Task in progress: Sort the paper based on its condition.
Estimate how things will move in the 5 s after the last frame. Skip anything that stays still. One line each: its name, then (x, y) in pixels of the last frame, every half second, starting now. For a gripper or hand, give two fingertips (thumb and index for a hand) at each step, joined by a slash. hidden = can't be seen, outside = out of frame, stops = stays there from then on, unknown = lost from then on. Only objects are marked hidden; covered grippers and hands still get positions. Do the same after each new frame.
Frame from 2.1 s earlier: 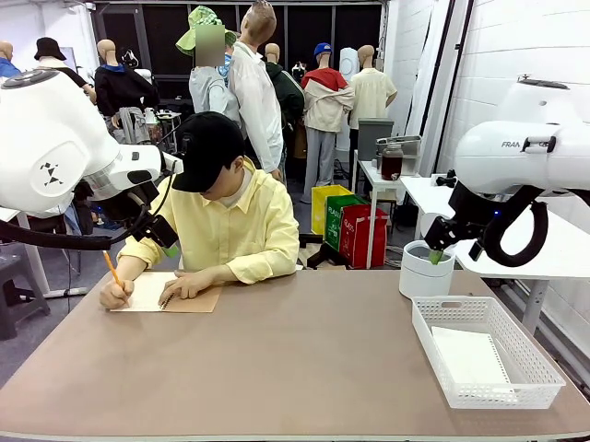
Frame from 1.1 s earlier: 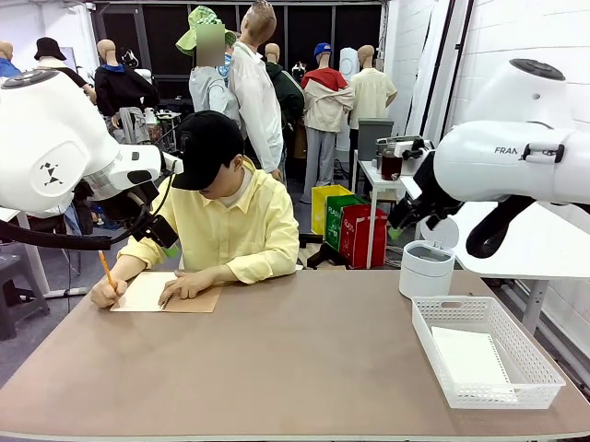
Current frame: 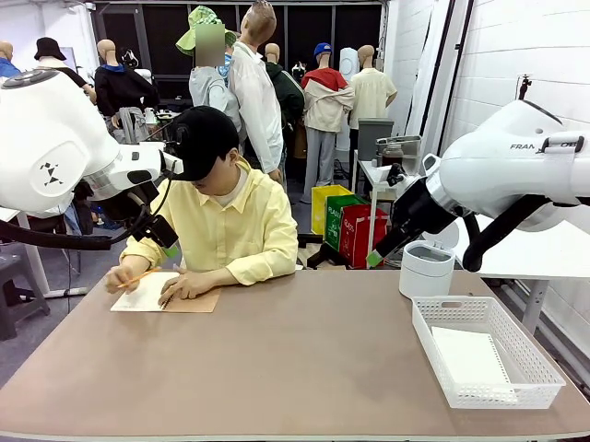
white sheet of notebook paper: (147, 291) (147, 291) (147, 291) (147, 291) (145, 290) (148, 287) (152, 284) (160, 277) (173, 264) (182, 251) (176, 251)
orange pencil: (138, 278) (191, 278) (237, 289) stops
hand on the left: (131, 281)/(123, 288) (158, 283)/(146, 293) (160, 301)/(153, 308) (159, 295)/(153, 300) (154, 301)/(144, 301) (157, 295)/(143, 304) (162, 290)/(147, 301) (175, 279)/(167, 288) (194, 260)/(193, 269) (204, 240)/(207, 248) (197, 237)/(199, 243)
hand on the right: (175, 269)/(159, 303) (184, 275)/(188, 285) (226, 294)/(239, 295) (208, 277)/(227, 284) (178, 281)/(174, 301) (178, 283)/(171, 302) (178, 284)/(171, 302) stops
robot's right gripper: (392, 250)/(371, 261) (393, 249)/(372, 260) (394, 249)/(372, 261) (390, 236)/(369, 249) (385, 231)/(365, 246) stops

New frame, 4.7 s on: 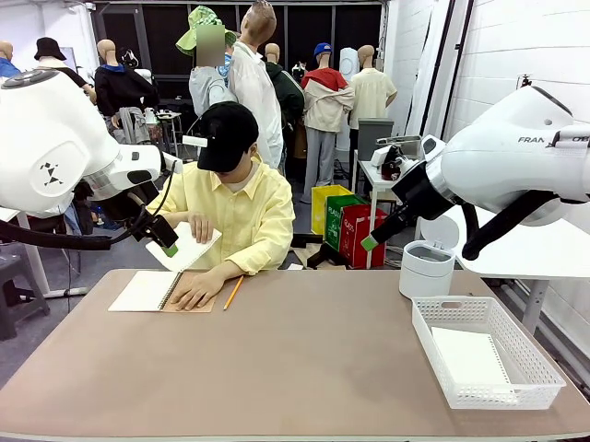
white sheet of notebook paper: (183, 247) (171, 253) (161, 252) (184, 250) (206, 247) (213, 249) (217, 251) (219, 253) (214, 253) (208, 253) hidden
hand on the left: (205, 233)/(209, 240) (192, 239)/(192, 245) (180, 260)/(175, 271) (194, 256)/(195, 264) (208, 252)/(215, 257) (215, 250)/(223, 252) (219, 247)/(228, 248) (220, 240)/(227, 237) (215, 236)/(222, 238) (207, 241)/(214, 252) (204, 231)/(210, 231)
hand on the right: (177, 288)/(171, 302) (177, 288)/(171, 302) (177, 288)/(171, 302) (202, 258)/(194, 268) (226, 227)/(217, 234) (230, 226)/(218, 235) (228, 233)/(214, 245) (225, 241)/(211, 253) (215, 245)/(204, 254) (211, 239)/(206, 248) (219, 229)/(212, 239)

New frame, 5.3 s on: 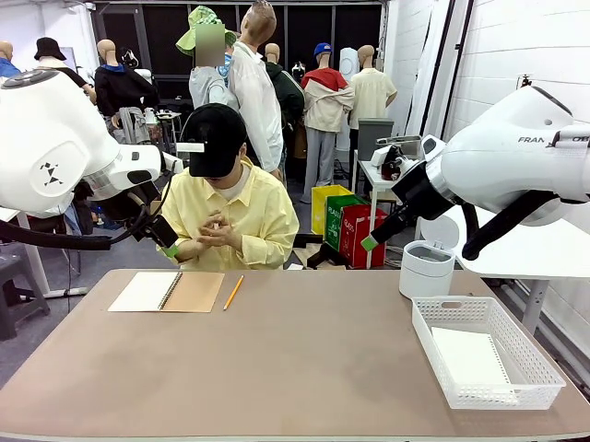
white sheet of notebook paper: (216, 227) (207, 227) (202, 227) hidden hidden (234, 254) (241, 267) (250, 291) (260, 325) (266, 345) (266, 345)
hand on the left: (213, 222)/(221, 215) (203, 223)/(213, 217) (198, 227)/(209, 224) (196, 234)/(209, 236) (206, 246)/(214, 251) (212, 259)/(216, 264) (209, 268)/(214, 272) (205, 271)/(209, 276) (198, 271)/(203, 278) (189, 272)/(194, 280) (189, 272)/(194, 280)
hand on the right: (218, 221)/(200, 229) (208, 221)/(195, 226) (199, 222)/(191, 229) (192, 226)/(187, 240) (214, 238)/(212, 249) (233, 250)/(228, 259) (244, 264)/(237, 274) (257, 275)/(255, 286) (273, 278)/(283, 288) (269, 237)/(272, 245) (259, 268)/(257, 275)
robot's right gripper: (385, 231)/(366, 246) (385, 231)/(366, 246) (385, 231)/(366, 246) (385, 231)/(366, 246) (385, 231)/(366, 246) (385, 231)/(366, 246) (385, 231)/(366, 246) (385, 231)/(366, 246) (385, 231)/(365, 246) (362, 243)/(344, 261) (334, 267)/(321, 290)

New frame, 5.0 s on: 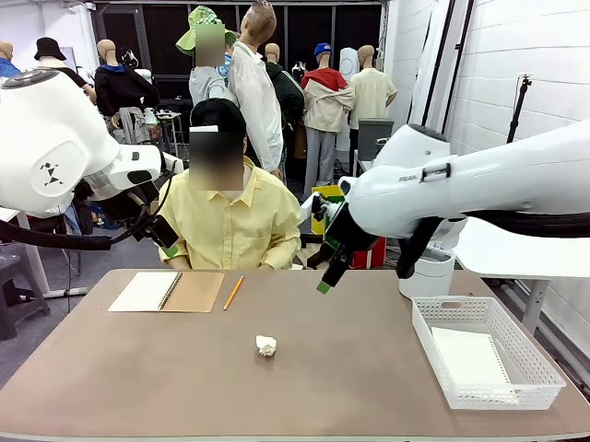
orange pencil: (234, 293) (234, 293) (233, 292) (233, 292) (202, 268) (151, 254) (138, 268) (137, 278) stops
hand on the left: (189, 272)/(194, 280) (188, 272)/(194, 280) (198, 269)/(204, 276) (208, 266)/(215, 272) (188, 259)/(188, 265) (156, 259)/(152, 267) (150, 278)/(147, 282) (152, 293)/(149, 297) (151, 295)/(148, 300) stops
hand on the right: (259, 268)/(257, 275) (257, 270)/(254, 277) (247, 273)/(248, 279) (236, 277)/(241, 282) (216, 256)/(219, 261) (187, 257)/(187, 267) (172, 270)/(163, 291) (172, 272)/(158, 299) stops
robot's right gripper: (334, 267)/(321, 290) (327, 276)/(316, 299) (326, 276)/(315, 299) (299, 297)/(293, 323) (287, 317)/(284, 342) (286, 317)/(283, 342) (283, 319)/(279, 345) (276, 325)/(272, 350) (273, 328)/(269, 352) (273, 334)/(269, 357) (273, 336)/(269, 359)

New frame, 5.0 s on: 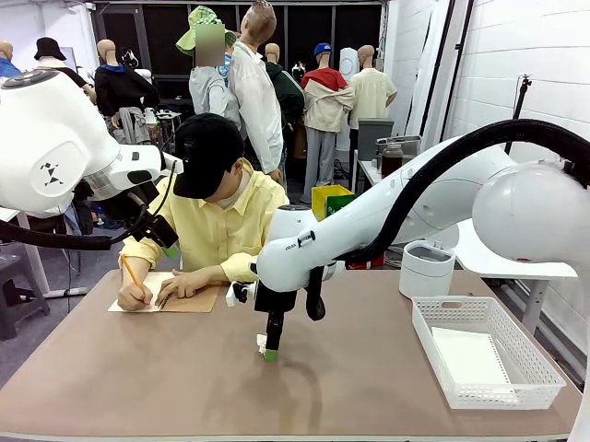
white sheet of notebook paper: (266, 345) (267, 345) (274, 342) (292, 322) (333, 279) (349, 262) (353, 259) (379, 243) (402, 236) (417, 236) (427, 240)
orange pencil: (136, 281) (135, 281) (130, 279) (131, 279) (128, 278) (127, 278) (128, 278) (123, 278) (122, 278) (120, 278) (116, 279)
hand on the left: (149, 296)/(146, 301) (148, 296)/(145, 301) (147, 296)/(142, 300) (146, 295)/(141, 300) (143, 295)/(139, 300) (141, 295)/(137, 300) (142, 295)/(137, 300) (138, 295)/(133, 299) (136, 295)/(131, 300) (133, 295)/(129, 300) (130, 295)/(125, 300)
robot's right gripper: (273, 336)/(269, 359) (271, 342)/(268, 358) (271, 345)/(269, 353) (291, 321)/(289, 328) (342, 273)/(340, 279) (347, 263)/(344, 270) (349, 263)/(346, 269) (377, 243)/(374, 250) (402, 235)/(399, 242) (422, 232)/(418, 240) (426, 239)/(421, 246)

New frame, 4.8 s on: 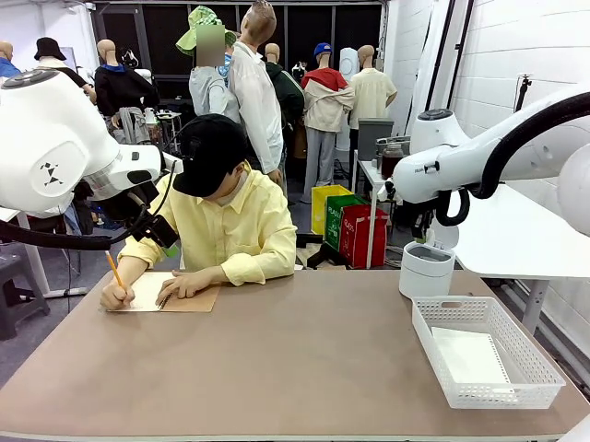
orange pencil: (118, 278) (114, 279) (112, 278) (111, 278) (107, 278) (105, 277) (124, 274) (176, 272) (231, 275) (249, 291) (249, 292)
hand on the left: (132, 295)/(127, 300) (128, 295)/(123, 300) (125, 296)/(121, 300) (124, 295)/(120, 300) (120, 295)/(115, 300) (115, 291)/(110, 297) (126, 282)/(120, 289) (158, 274)/(152, 282) (163, 279)/(147, 288) (157, 298)/(142, 309) (156, 301)/(146, 307)
hand on the right: (172, 272)/(157, 303) (172, 272)/(157, 303) (172, 272)/(157, 303) (172, 272)/(157, 303) (172, 272)/(157, 303) (172, 272)/(157, 303) (173, 271)/(163, 296) (182, 270)/(185, 281) (217, 272)/(226, 278) (244, 285)/(255, 287) (242, 284)/(255, 286)
robot's right gripper: (425, 235)/(421, 242) (429, 242)/(424, 249) (430, 241)/(425, 248) (430, 239)/(423, 250) (429, 230)/(416, 249) (428, 229)/(415, 248) (428, 229)/(415, 248) (425, 228)/(411, 247) (393, 222)/(381, 239) (372, 230)/(362, 248) (371, 231)/(361, 250)

